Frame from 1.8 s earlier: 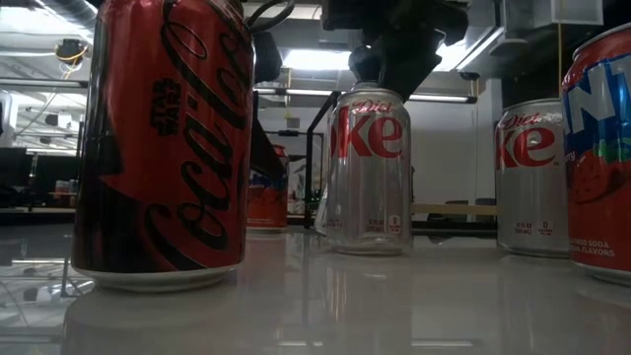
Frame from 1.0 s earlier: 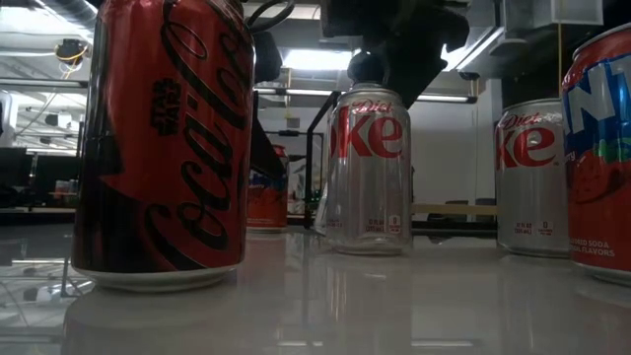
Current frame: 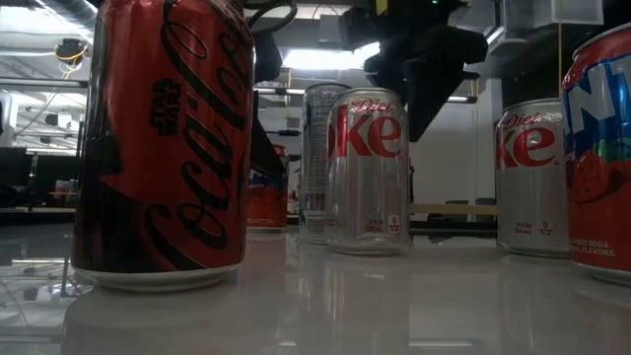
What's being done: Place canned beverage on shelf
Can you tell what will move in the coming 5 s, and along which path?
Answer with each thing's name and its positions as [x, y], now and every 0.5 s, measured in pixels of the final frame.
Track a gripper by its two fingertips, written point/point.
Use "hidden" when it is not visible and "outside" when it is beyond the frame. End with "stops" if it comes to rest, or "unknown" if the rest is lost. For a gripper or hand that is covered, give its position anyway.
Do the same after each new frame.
robot's left gripper: [281, 176]/[282, 174] [281, 176]/[283, 174] [289, 168]/[291, 166] [297, 160]/[300, 157] [295, 159]/[299, 157] [292, 155]/[296, 154] [292, 152]/[295, 149] [292, 151]/[297, 149] [281, 160]/[285, 161] [290, 151]/[293, 148] [291, 150]/[295, 148]
robot's right gripper: [408, 141]/[386, 135] [449, 130]/[426, 127] [394, 139]/[392, 141] [363, 130]/[375, 131] [355, 126]/[363, 133] [362, 123]/[365, 131] [357, 123]/[366, 127] [351, 123]/[355, 132] [359, 118]/[358, 127] [358, 122]/[364, 124] [350, 128]/[354, 133]

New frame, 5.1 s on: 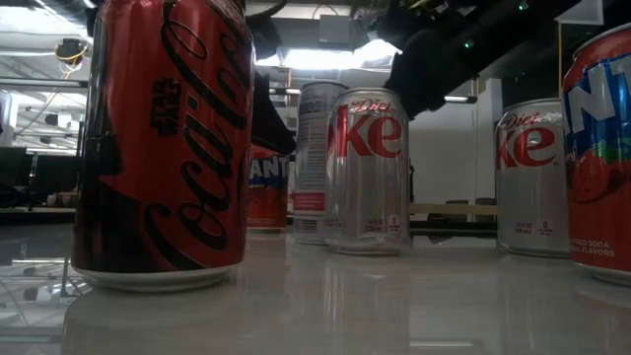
robot's left gripper: [292, 151]/[296, 149] [291, 155]/[295, 154] [286, 154]/[290, 153] [291, 147]/[295, 145] [284, 150]/[288, 150] [277, 144]/[279, 143] [284, 134]/[287, 131] [284, 132]/[288, 130] [273, 131]/[275, 131] [267, 120]/[268, 118] [263, 123]/[264, 122]
robot's right gripper: [349, 126]/[353, 132] [348, 116]/[347, 126] [361, 113]/[364, 118] [346, 126]/[352, 128] [347, 114]/[344, 125] [356, 109]/[357, 116] [353, 110]/[356, 116] [347, 94]/[348, 106] [352, 37]/[352, 61] outside outside/[310, 37]

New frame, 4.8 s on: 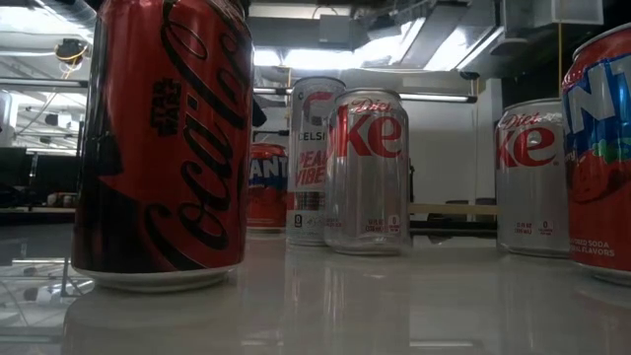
white Celsius can: [317, 162] [317, 162] [317, 162] [317, 162] [319, 161] [329, 116] [356, 29] [402, 56] [389, 146] [375, 153] [362, 161]
robot's left gripper: [263, 123]/[264, 122] [262, 124]/[264, 123] [262, 125]/[263, 123] [263, 124]/[264, 122] [263, 124]/[264, 122] [255, 104]/[255, 101] [252, 100]/[252, 97] stops
robot's right gripper: outside/[319, 2] [311, 43]/[307, 72] [313, 62]/[310, 85] [312, 102]/[310, 116] [313, 107]/[311, 116] [321, 65]/[318, 80] outside [405, 13]/[392, 30] [381, 86]/[372, 96] [370, 92]/[361, 98] [364, 106]/[356, 111]

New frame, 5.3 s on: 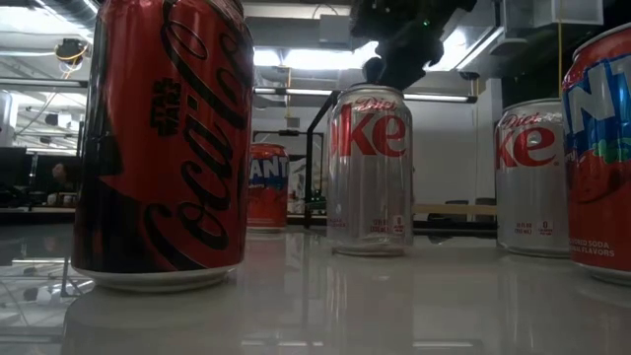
robot's left gripper: [253, 99]/[254, 96] [253, 99]/[254, 96] [253, 99]/[254, 96] [254, 108]/[256, 102] [235, 130]/[237, 123] [228, 140]/[232, 128] [197, 164]/[214, 138] [56, 132]/[85, 114] outside outside outside
robot's right gripper: [368, 110]/[358, 115] [366, 95]/[357, 100] [382, 71]/[371, 79] [418, 51]/[402, 69] [435, 42]/[416, 62] [452, 17]/[433, 41] [498, 25]/[469, 55] [507, 34]/[470, 66] [500, 44]/[466, 76] [491, 38]/[458, 71] [490, 38]/[458, 71]

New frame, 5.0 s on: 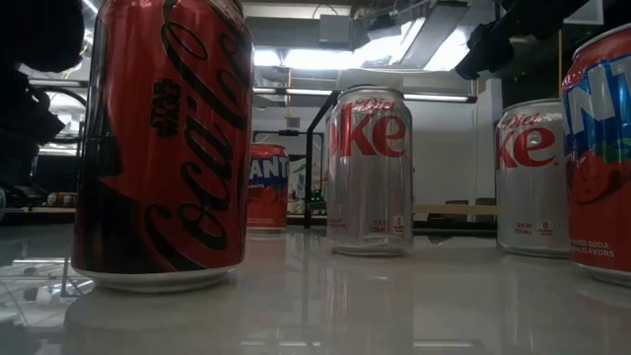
blue and silver Red Bull can: [1, 203] [9, 205] [22, 201] hidden hidden [243, 25] [265, 30] [288, 36] [297, 39] stops
robot's left gripper: outside outside outside/[1, 223] [111, 172]/[134, 172] [192, 112]/[210, 110] [230, 82]/[246, 80] [272, 48]/[283, 46] [298, 54]/[307, 48] [302, 58]/[309, 51] [300, 61]/[307, 55] [300, 62]/[307, 56]
robot's right gripper: [490, 38]/[458, 71] [490, 39]/[458, 71] [490, 39]/[458, 71] [458, 5]/[436, 46] outside outside/[378, 7] outside/[373, 13] outside/[371, 10] outside/[351, 16] outside/[329, 23] outside/[325, 33]

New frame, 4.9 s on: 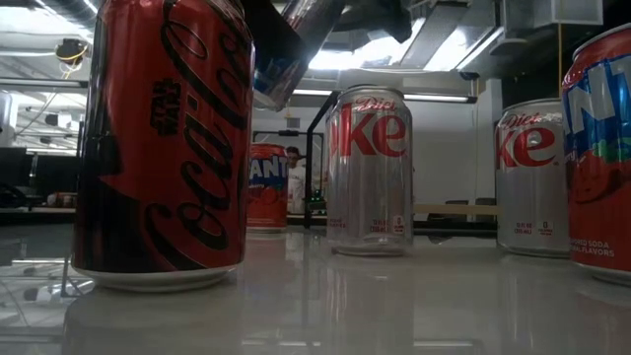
blue and silver Red Bull can: [297, 40] [298, 40] [301, 41] [319, 46] [336, 51] [362, 63] [401, 84] [428, 108] [414, 140] [409, 154] [409, 154]
robot's right gripper: outside/[327, 29] outside/[315, 51] [286, 9]/[308, 53] [286, 14]/[304, 51] [311, 22]/[325, 54] [377, 2]/[380, 37] [446, 56]/[434, 71] [429, 95]/[417, 105] [412, 129]/[402, 137] [406, 139]/[397, 147] [407, 140]/[398, 147]

